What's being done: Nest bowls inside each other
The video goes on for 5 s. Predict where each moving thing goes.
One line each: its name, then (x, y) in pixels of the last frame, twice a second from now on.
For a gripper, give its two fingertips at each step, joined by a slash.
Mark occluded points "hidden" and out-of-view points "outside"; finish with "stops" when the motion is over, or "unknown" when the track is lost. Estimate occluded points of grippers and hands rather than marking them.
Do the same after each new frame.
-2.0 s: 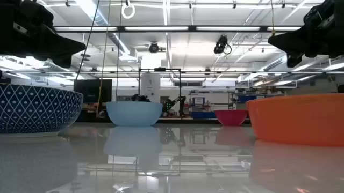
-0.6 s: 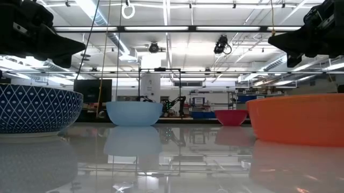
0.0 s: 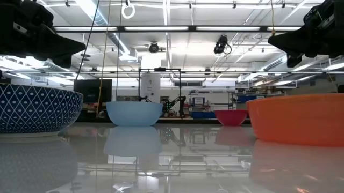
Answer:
robot's left gripper: (83, 46)/(82, 46) (83, 46)/(82, 46) (83, 47)/(82, 46) (83, 46)/(82, 46) (84, 36)/(83, 35) (88, 42)/(87, 42) (96, 56)/(95, 55) (105, 69)/(105, 67) (105, 73)/(105, 72) (102, 75)/(95, 72) (107, 73)/(107, 73)
robot's right gripper: (268, 42)/(268, 43) (268, 42)/(268, 43) (268, 42)/(268, 43) (268, 33)/(268, 34) (268, 27)/(268, 28) (261, 60)/(261, 61) (244, 54)/(245, 63) (216, 78)/(223, 83) (204, 94)/(211, 94) (212, 95)/(218, 99) (267, 97)/(269, 105)

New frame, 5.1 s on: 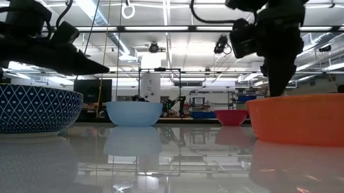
orange bowl: (307, 120) (307, 120) (301, 119) (219, 85) (147, 69) (137, 104) (135, 115) stops
robot's left gripper: (108, 70)/(108, 69) (107, 77)/(107, 76) (106, 81)/(106, 80) (107, 75)/(107, 75) (108, 72)/(108, 71) (107, 75)/(108, 74) (105, 83)/(105, 82) (101, 91)/(99, 88) (98, 75)/(93, 70) (68, 71)/(56, 60) (48, 102)/(32, 92)
robot's right gripper: (275, 92)/(276, 100) (282, 109)/(277, 115) (283, 132)/(280, 133) (178, 78)/(178, 78) (150, 85)/(150, 85) (139, 102)/(142, 103) (129, 70)/(136, 75) (92, 58)/(104, 68) (94, 69)/(107, 76) (99, 73)/(110, 78) (107, 82)/(118, 85)

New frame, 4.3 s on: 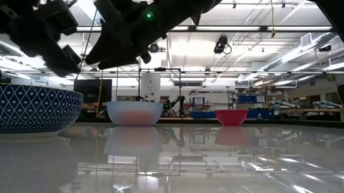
navy patterned bowl: (32, 110) (35, 108) (39, 107) (42, 106) (45, 110) (45, 110) (43, 104) (77, 108) (109, 110) (131, 87) (135, 104)
robot's left gripper: (78, 71)/(67, 61) (51, 91)/(37, 80) (40, 113)/(24, 105) (47, 109)/(45, 109) (63, 84)/(60, 83) (66, 104)/(58, 102) (69, 115)/(68, 115) (98, 101)/(98, 101) (110, 86)/(108, 85) (102, 48)/(100, 43) (100, 59)/(100, 57)
robot's right gripper: (90, 63)/(101, 68) (107, 82)/(118, 84) (107, 82)/(118, 85) (108, 83)/(119, 85) (122, 91)/(132, 92) (118, 89)/(128, 91) (106, 87)/(117, 92) (110, 94)/(120, 98) (125, 103)/(125, 103) (136, 73)/(136, 74) (145, 100)/(146, 101)

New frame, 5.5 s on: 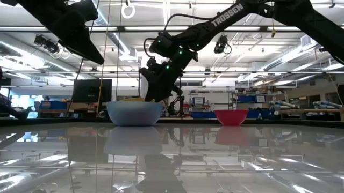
pink-red bowl: (231, 117) (231, 117) (231, 117) (231, 117) (231, 117) (214, 113) (185, 102) (146, 83) (141, 94) (137, 103) (137, 103)
robot's left gripper: (103, 64)/(103, 63) (104, 71)/(105, 71) (109, 81)/(110, 82) (107, 82)/(108, 84) (105, 81)/(106, 82) (109, 78)/(111, 79) (110, 79)/(113, 81) (118, 75)/(122, 75) (111, 80)/(114, 81) (110, 78)/(112, 80) (110, 48)/(113, 44)
robot's right gripper: (145, 102)/(150, 104) (160, 83)/(168, 85) (142, 99)/(149, 102) (174, 94)/(180, 95) (225, 105)/(230, 104) (237, 120)/(242, 120) (181, 90)/(182, 90) (152, 83)/(152, 83) (140, 88)/(145, 90) (151, 83)/(160, 85) (168, 50)/(175, 57)

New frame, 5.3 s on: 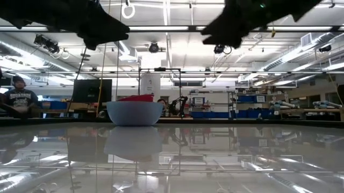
robot's left gripper: (127, 37)/(128, 31) (107, 24)/(108, 18) (93, 34)/(92, 29) (90, 47)/(89, 42) (90, 49)/(88, 46) (88, 44)/(88, 44) (90, 45)/(90, 45) stops
robot's right gripper: (199, 35)/(202, 43) (243, 15)/(241, 26) (267, 20)/(261, 29) (271, 28)/(265, 37) (269, 35)/(264, 43) (267, 41)/(266, 42) stops

